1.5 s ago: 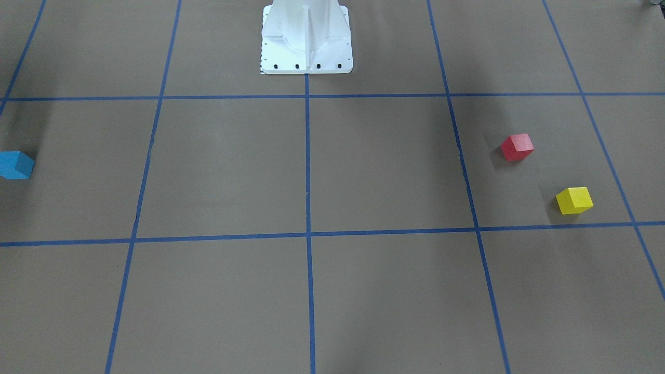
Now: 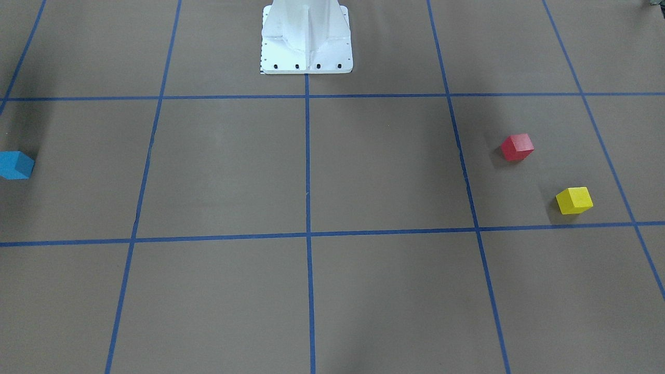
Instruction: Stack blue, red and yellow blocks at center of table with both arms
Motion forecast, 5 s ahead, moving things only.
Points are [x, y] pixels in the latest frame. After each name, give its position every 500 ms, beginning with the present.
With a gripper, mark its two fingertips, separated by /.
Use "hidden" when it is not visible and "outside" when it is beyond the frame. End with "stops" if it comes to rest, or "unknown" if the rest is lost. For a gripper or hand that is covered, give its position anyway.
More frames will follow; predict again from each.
blue block: [16, 165] [16, 165] [16, 165] [16, 165] [22, 171] [38, 187] [65, 200] [150, 199] [236, 198] [274, 194] [290, 189]
robot's right gripper: outside outside [0, 162]/outside [29, 168]/outside [37, 176]/outside [43, 188]/[19, 192] [81, 215]/[57, 221] [163, 228]/[140, 234] [253, 211]/[230, 213] [307, 199]/[285, 199] [319, 190]/[298, 190]

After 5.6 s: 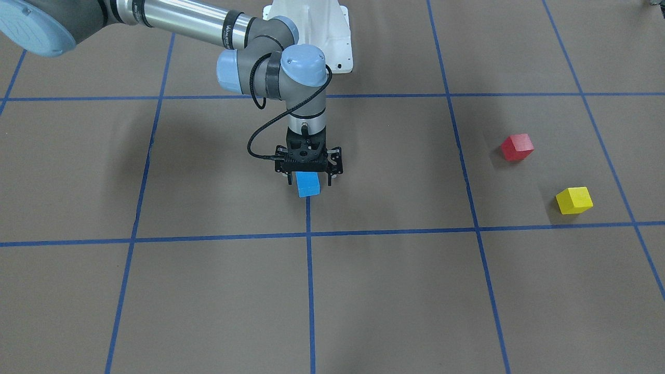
red block: [516, 146] [516, 146] [516, 146] [516, 146] [516, 146] [516, 146] [516, 142] [503, 141] [436, 157] [377, 171] [340, 177]
robot's left gripper: outside outside outside/[644, 156] [600, 166]/[565, 165] [551, 159]/[518, 158] [538, 151]/[505, 149] [529, 150]/[509, 149] [513, 143]/[492, 142] [454, 158]/[431, 158] [373, 173]/[349, 174] [325, 182]/[302, 184]
robot's right gripper: [333, 184]/[297, 184] [309, 206]/[268, 207] [190, 233]/[140, 241] [24, 235]/outside outside outside outside outside outside outside outside

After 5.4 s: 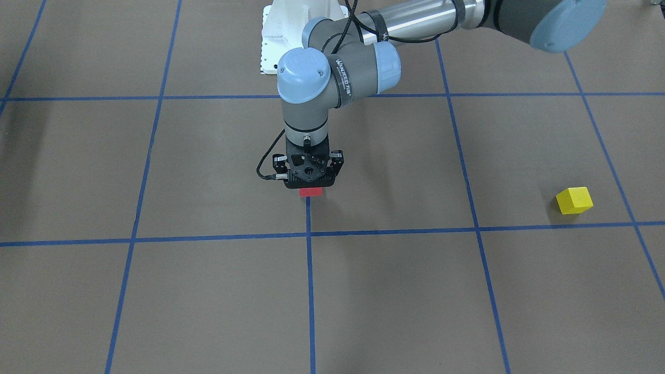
robot's left gripper: [321, 187]/[298, 189] [321, 181]/[298, 183] [318, 176]/[295, 178] [318, 176]/[295, 177] [321, 177]/[299, 179] [318, 176]/[296, 177] [319, 176]/[297, 178] [323, 175]/[291, 177] [331, 164]/[292, 165] [429, 155]/[387, 152] [566, 171]/[519, 164]

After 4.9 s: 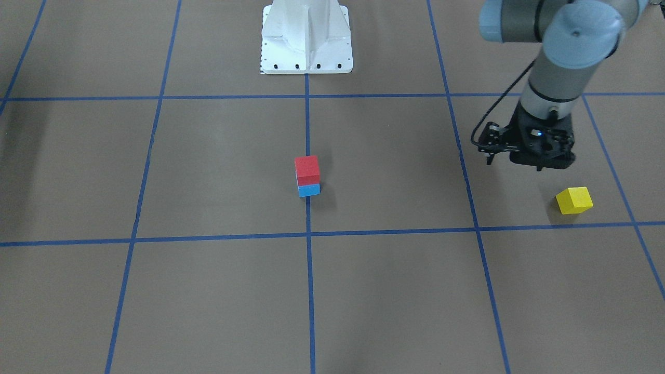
yellow block: [574, 201] [574, 201] [574, 201] [574, 201] [574, 201] [574, 201] [559, 208] [544, 215] [493, 210] [404, 193] [316, 177]
robot's left gripper: [532, 168]/[487, 163] [601, 179]/[557, 170] [608, 193]/[568, 187] [606, 195]/[568, 194] [605, 197]/[568, 196] [586, 197]/[551, 196] [579, 200]/[549, 199] [560, 212]/[539, 211] [515, 211]/[491, 210] [407, 187]/[383, 189] [327, 176]/[303, 180]

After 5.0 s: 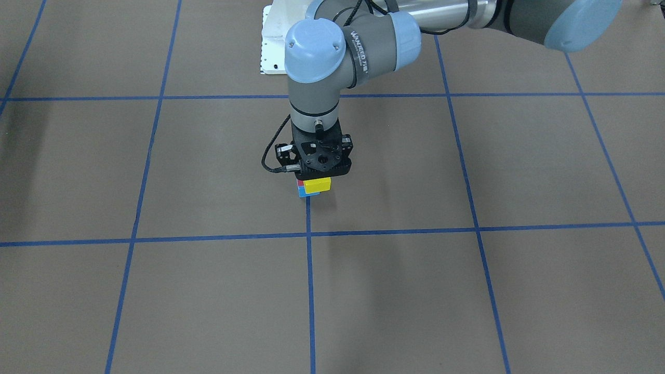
yellow block: [316, 177] [312, 170] [308, 165] [307, 161] stops
robot's left gripper: [327, 176]/[303, 180] [318, 169]/[296, 172] [320, 165]/[298, 168] [318, 158]/[295, 161] [317, 157]/[294, 160] [318, 158]/[295, 160] [319, 157]/[292, 160] [321, 154]/[287, 156] [350, 137]/[306, 138] [500, 136]/[452, 130] outside/[647, 125]

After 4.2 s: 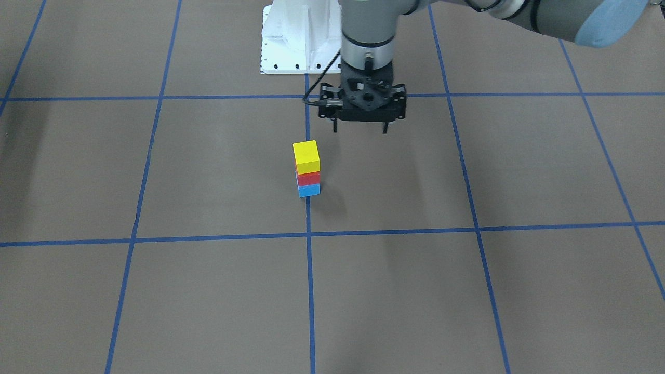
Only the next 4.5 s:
robot's left gripper: [388, 133]/[343, 132] [568, 140]/[516, 132] outside outside outside outside outside stops

